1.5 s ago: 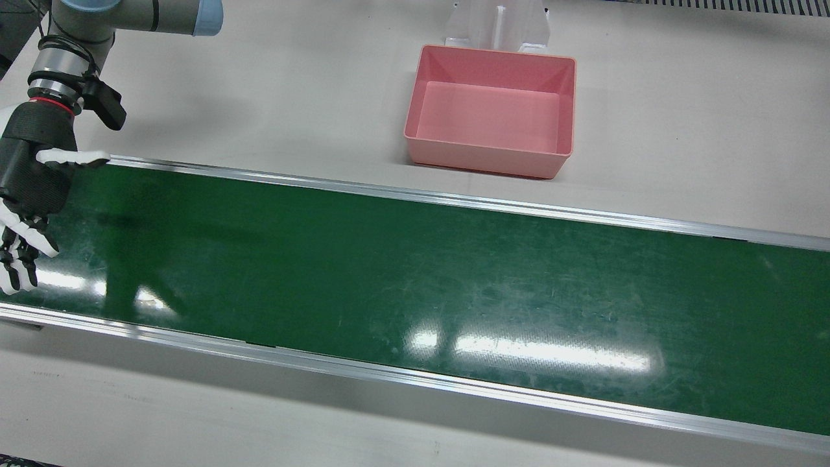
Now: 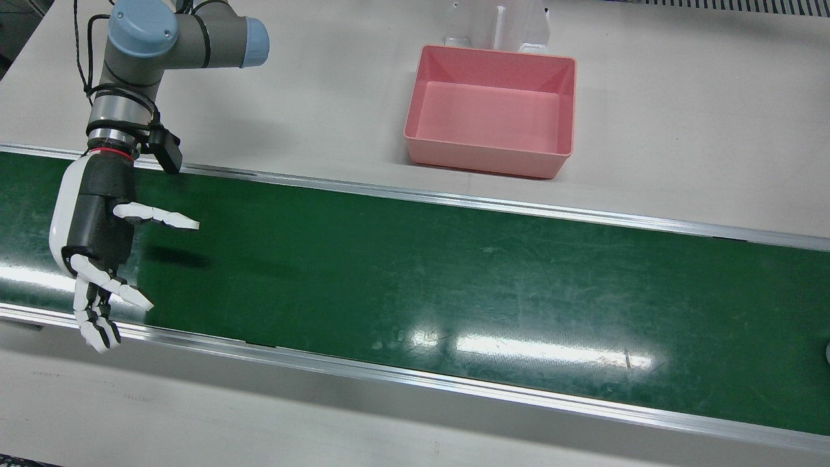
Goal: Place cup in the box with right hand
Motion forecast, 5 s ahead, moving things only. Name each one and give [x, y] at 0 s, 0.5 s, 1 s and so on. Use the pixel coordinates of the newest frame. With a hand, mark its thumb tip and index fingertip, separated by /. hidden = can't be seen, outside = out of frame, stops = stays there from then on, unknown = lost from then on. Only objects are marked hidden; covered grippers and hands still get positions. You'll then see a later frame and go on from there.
light blue plastic cup: [829, 353] [776, 337] [720, 322] [623, 308] [527, 294] [459, 285] [391, 275] [310, 265] [226, 254] [184, 239] [208, 187]
white and black robot hand: [198, 226]/[152, 307] [221, 215]/[178, 301] [241, 206]/[202, 295] [234, 208]/[194, 301] [227, 210]/[187, 307] [232, 213]/[191, 306] [236, 216]/[195, 305] [240, 215]/[201, 302] [242, 213]/[207, 299] [225, 214]/[184, 287] [255, 166]/[219, 232]

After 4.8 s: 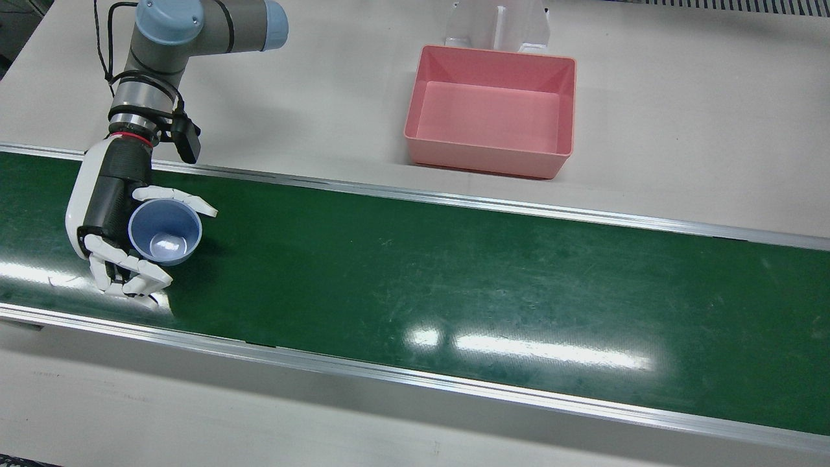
light blue plastic cup: [165, 231] [255, 138] [341, 55] [386, 60] [430, 66] [473, 79] [506, 115] [521, 97] [527, 91] stops
white and black robot hand: [215, 214]/[171, 280] [299, 114]/[272, 179] [378, 24]/[367, 87] [416, 28]/[410, 91] [454, 32]/[454, 95] [479, 28]/[483, 95] [458, 0]/[462, 88] [328, 6]/[310, 103] outside outside outside

